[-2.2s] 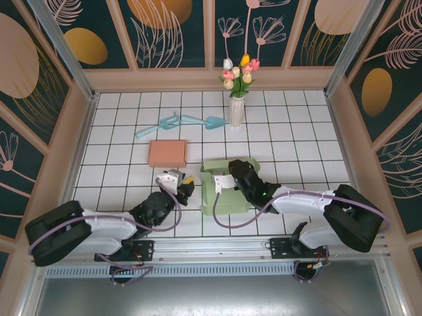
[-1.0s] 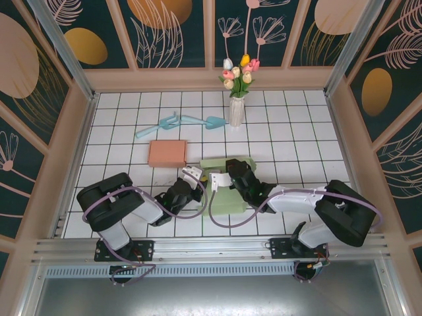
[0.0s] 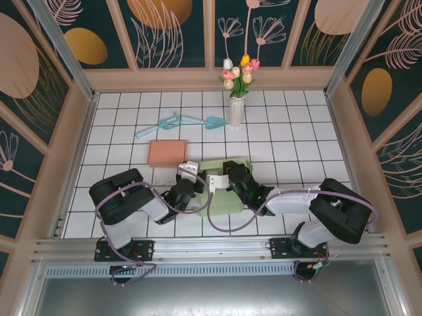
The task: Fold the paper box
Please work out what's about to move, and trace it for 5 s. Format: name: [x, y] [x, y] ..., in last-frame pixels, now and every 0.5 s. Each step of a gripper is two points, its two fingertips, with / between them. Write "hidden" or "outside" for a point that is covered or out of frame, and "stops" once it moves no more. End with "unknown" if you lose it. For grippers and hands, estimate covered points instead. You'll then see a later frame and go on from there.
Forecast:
green paper box: [222, 186] [219, 186] [217, 186] [217, 186] [217, 185] [217, 184] [217, 183] [217, 182] stops
robot's left gripper: [196, 166]/[202, 167] [193, 166]/[195, 166] [187, 166]/[195, 166] [190, 168]/[197, 168] [192, 167]/[194, 166] [185, 170]/[196, 170] [193, 165]/[195, 165] [192, 165]/[194, 165] [189, 166]/[191, 166] stops
robot's right gripper: [225, 164]/[225, 164] [222, 164]/[222, 164] [222, 164]/[222, 163] [221, 164]/[221, 163] [221, 163]/[221, 163] [222, 163]/[222, 162] [222, 162]/[222, 162] [223, 172]/[225, 165] [233, 161]/[242, 156] [223, 159]/[235, 158] [218, 161]/[227, 162]

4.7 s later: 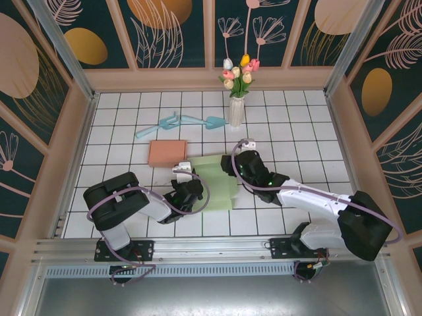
green paper box: [213, 182] [214, 184] [214, 185] [215, 185] [215, 184] [215, 184] [209, 187] [205, 191] stops
robot's left gripper: [189, 168]/[190, 168] [190, 169]/[191, 169] [190, 170]/[191, 170] [191, 170]/[192, 170] [193, 169]/[194, 169] [190, 170]/[191, 170] [182, 174]/[183, 173] [181, 175]/[182, 175] [184, 175]/[185, 175] stops
robot's right gripper: [225, 157]/[236, 157] [214, 163]/[222, 163] [229, 171]/[239, 170] [234, 172]/[244, 172] [221, 177]/[228, 175] [215, 182]/[224, 178] [233, 155]/[248, 144] [251, 170]/[257, 154] [238, 176]/[241, 160] [233, 176]/[237, 161] [230, 177]/[233, 164]

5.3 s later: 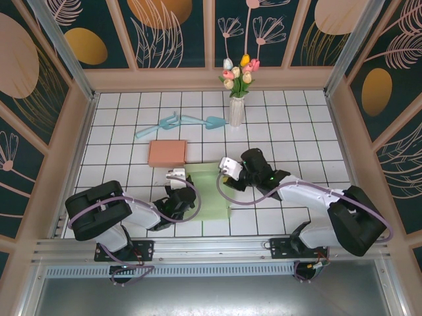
green paper box: [206, 190] [208, 188] [214, 184] [214, 184] [213, 185] [211, 187] [217, 192] [223, 196] [227, 193] [228, 184] [230, 179]
robot's left gripper: [185, 174]/[187, 174] [185, 174]/[187, 174] [192, 171]/[193, 171] [189, 173]/[191, 173] [190, 174]/[191, 173] [185, 174]/[186, 174] [185, 173]/[186, 173] [219, 163]/[220, 163] [218, 170]/[218, 171] [220, 156]/[225, 163] [217, 145]/[225, 151]
robot's right gripper: [225, 178]/[228, 170] [220, 171]/[226, 166] [233, 158]/[234, 158] [227, 161]/[233, 159] [231, 163]/[232, 162] [221, 167]/[232, 164] [226, 167]/[239, 162] [259, 157]/[275, 156] [271, 161]/[285, 161] stops

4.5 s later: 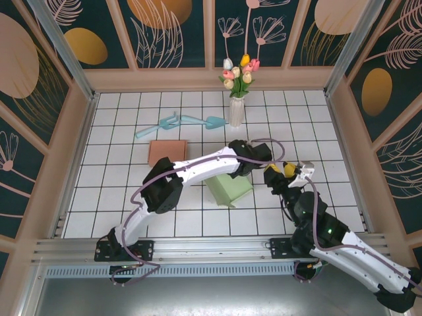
green paper box: [228, 184] [230, 179] [231, 178] [232, 178] [235, 180] [221, 171] [220, 171] [222, 173] [221, 174] [219, 175] [220, 171]
robot's left gripper: [220, 156]/[225, 162] [216, 145]/[225, 151] [202, 150]/[221, 149] [219, 159]/[236, 157] [221, 167]/[224, 167] [215, 154]/[215, 154] [203, 153]/[203, 154] [212, 157]/[212, 158] [216, 164]/[216, 165] [216, 168]/[216, 169] [204, 149]/[211, 161]
robot's right gripper: [270, 163]/[284, 163] [270, 162]/[284, 163] [263, 164]/[278, 163] [258, 166]/[273, 164] [258, 166]/[272, 164] [251, 166]/[270, 160] [256, 138]/[275, 128] [244, 158]/[251, 139] [233, 167]/[235, 153] [233, 165]/[233, 164] [239, 160]/[239, 160]

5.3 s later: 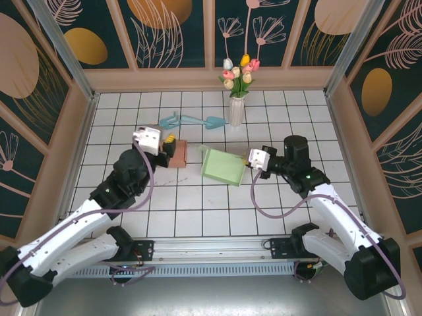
green paper box: [222, 166] [220, 168] [218, 173] [216, 177] [216, 177] [218, 178] stops
robot's left gripper: [158, 131]/[173, 136] [173, 145]/[186, 147] [190, 151]/[200, 153] [187, 168]/[196, 170] [175, 169]/[182, 169] [182, 166]/[191, 166] [193, 171]/[202, 172] [190, 175]/[200, 175] [186, 176]/[199, 176] [185, 180]/[203, 176] [189, 179]/[208, 175]
robot's right gripper: [243, 158]/[243, 158] [241, 159]/[241, 159] [238, 159]/[238, 159] [234, 174]/[234, 174] [235, 182]/[235, 180] [240, 193]/[237, 183] [243, 185]/[242, 171] [234, 167]/[246, 162] [232, 176]/[245, 174] stops

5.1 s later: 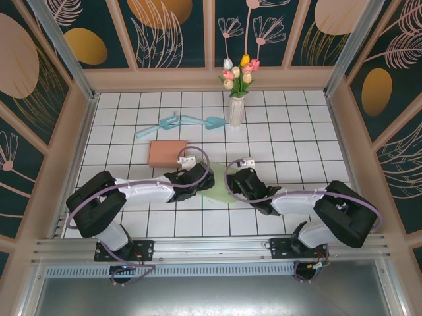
robot's right gripper: [230, 176]/[243, 174] [230, 176]/[243, 174] [230, 176]/[243, 175] [231, 177]/[243, 176] [231, 184]/[242, 183] [224, 200]/[235, 199] [222, 201]/[231, 199] [221, 200]/[230, 199] [221, 200]/[228, 198] [222, 199]/[229, 197] [228, 193]/[234, 192]

